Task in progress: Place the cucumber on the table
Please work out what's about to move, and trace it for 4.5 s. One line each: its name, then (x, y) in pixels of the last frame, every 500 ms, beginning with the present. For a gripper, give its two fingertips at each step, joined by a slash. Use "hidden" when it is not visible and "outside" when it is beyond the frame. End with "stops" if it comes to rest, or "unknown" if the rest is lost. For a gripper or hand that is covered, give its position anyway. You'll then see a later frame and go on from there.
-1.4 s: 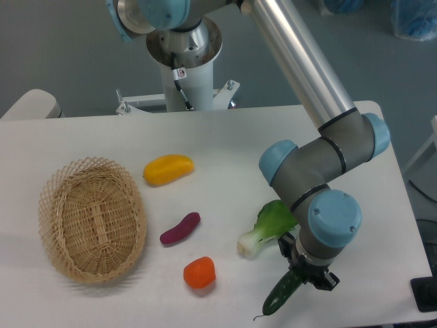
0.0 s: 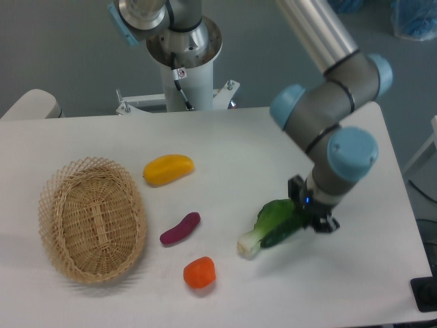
dark green cucumber: (287, 229) (298, 176) (282, 157) (259, 153) (250, 149) (245, 150) stops
gripper: (303, 224)/(299, 218) (313, 176)/(310, 170) (295, 159)/(294, 153) (270, 159)/(271, 152) (259, 156)/(260, 145) (252, 162)/(256, 131) (267, 177)/(268, 145) (295, 210)/(289, 176) (332, 249)/(315, 213) (356, 275)/(331, 241)

